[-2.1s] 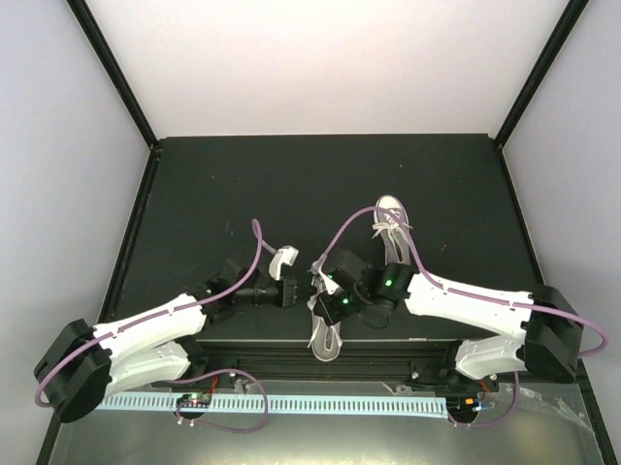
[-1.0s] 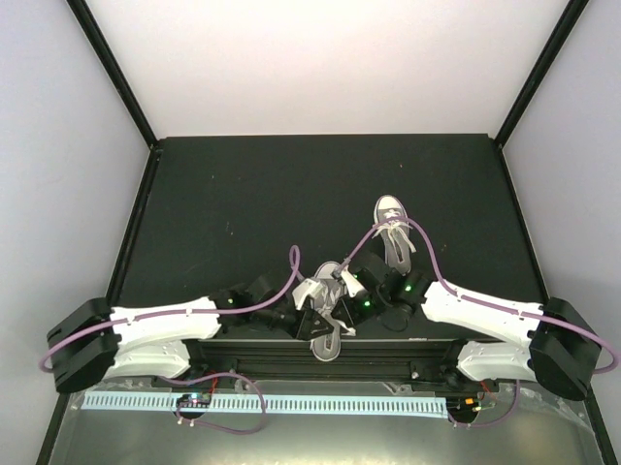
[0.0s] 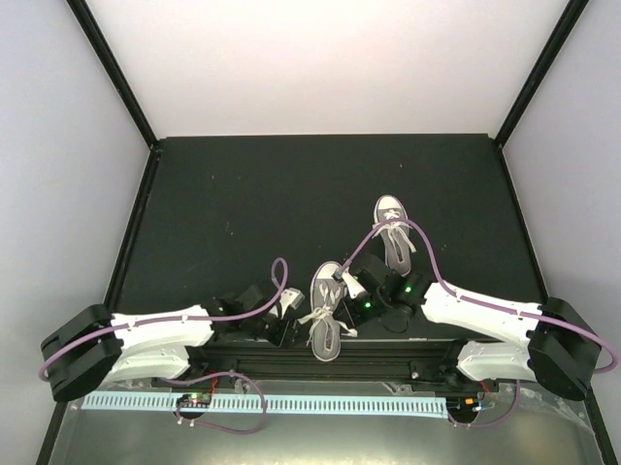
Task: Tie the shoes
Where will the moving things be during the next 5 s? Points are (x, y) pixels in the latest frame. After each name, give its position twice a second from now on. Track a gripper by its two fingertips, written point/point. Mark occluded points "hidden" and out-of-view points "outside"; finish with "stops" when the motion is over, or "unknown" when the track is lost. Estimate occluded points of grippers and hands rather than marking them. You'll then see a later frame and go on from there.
left gripper: (302, 335)/(298, 342) (317, 336)/(311, 345) (313, 341)/(305, 350) (309, 345)/(298, 354) (313, 340)/(303, 350) (319, 317)/(313, 324) (318, 306)/(313, 312) (319, 306)/(315, 311) (321, 308)/(317, 312) (323, 309)/(319, 314) (322, 304)/(319, 308)

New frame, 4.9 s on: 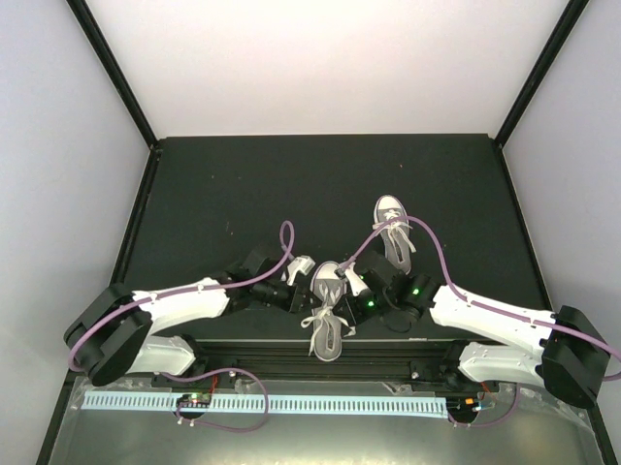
left gripper: (323, 302)/(320, 307) (320, 307)/(317, 312) (320, 305)/(317, 310) (319, 312)/(316, 317) stops
right gripper: (332, 310)/(335, 315) (339, 311)/(342, 316) (359, 317)/(361, 321) (357, 317)/(359, 321) (348, 320)/(350, 324) (339, 323)/(342, 328) (335, 323)/(338, 328) stops

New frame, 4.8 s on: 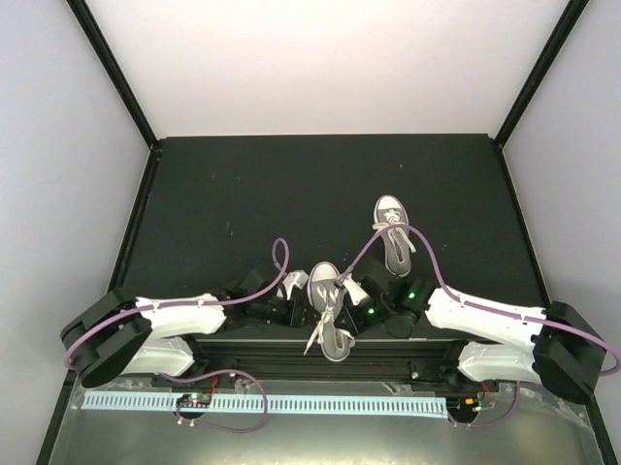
right gripper: (334, 322)/(337, 326) (334, 322)/(337, 326) (334, 320)/(337, 324) (333, 314)/(336, 319) (328, 308)/(331, 314) stops

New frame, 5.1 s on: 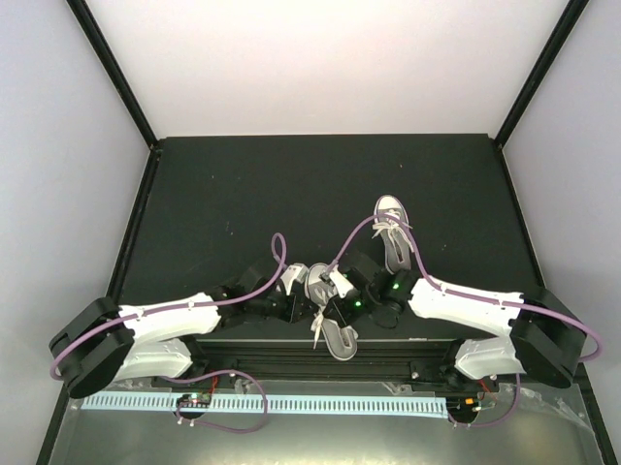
right gripper: (323, 312)/(326, 317) (322, 314)/(325, 319) (320, 313)/(323, 317) (321, 311)/(323, 316) (322, 311)/(325, 316) (322, 311)/(325, 316) (322, 311)/(325, 316) (325, 312)/(328, 317) (332, 316)/(335, 321) (340, 320)/(343, 325) (341, 317)/(344, 322)

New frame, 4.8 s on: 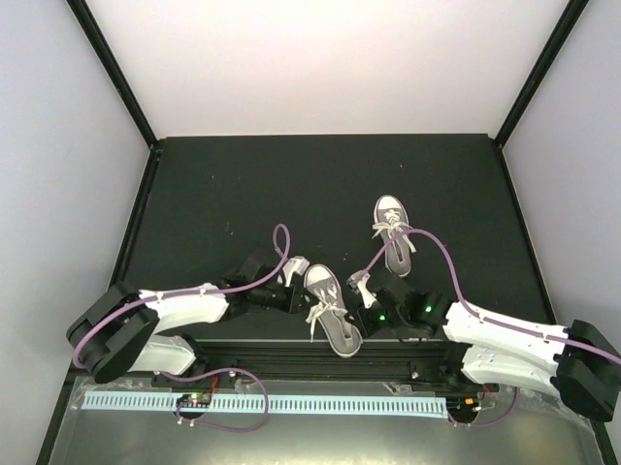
grey sneaker with white laces: (332, 311) (326, 311) (323, 312) stops
left gripper: (319, 299)/(316, 305) (318, 298)/(315, 303) (319, 296)/(316, 301) (319, 296)/(316, 301) (317, 296)/(315, 301) (312, 301)/(310, 307) (307, 307)/(305, 312) (307, 312)/(305, 317) (312, 323)/(310, 327) (308, 322)/(306, 328) (302, 310)/(300, 318)
right gripper: (343, 316)/(346, 321) (336, 319)/(339, 324) (330, 322)/(334, 327) (330, 324)/(334, 329) (320, 309)/(323, 313) stops

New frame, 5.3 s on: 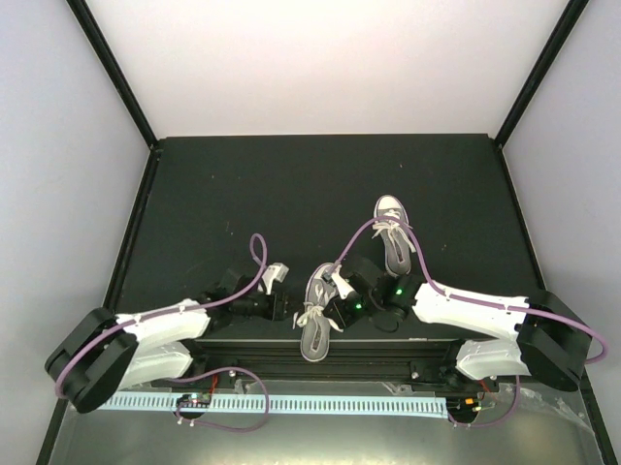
right gripper: (322, 312)/(325, 317) (322, 312)/(325, 317) (322, 312)/(325, 317) (322, 312)/(325, 317) (317, 307)/(320, 313) (312, 313)/(314, 319) (309, 309)/(311, 315) (308, 305)/(311, 311) (307, 303)/(310, 308) stops

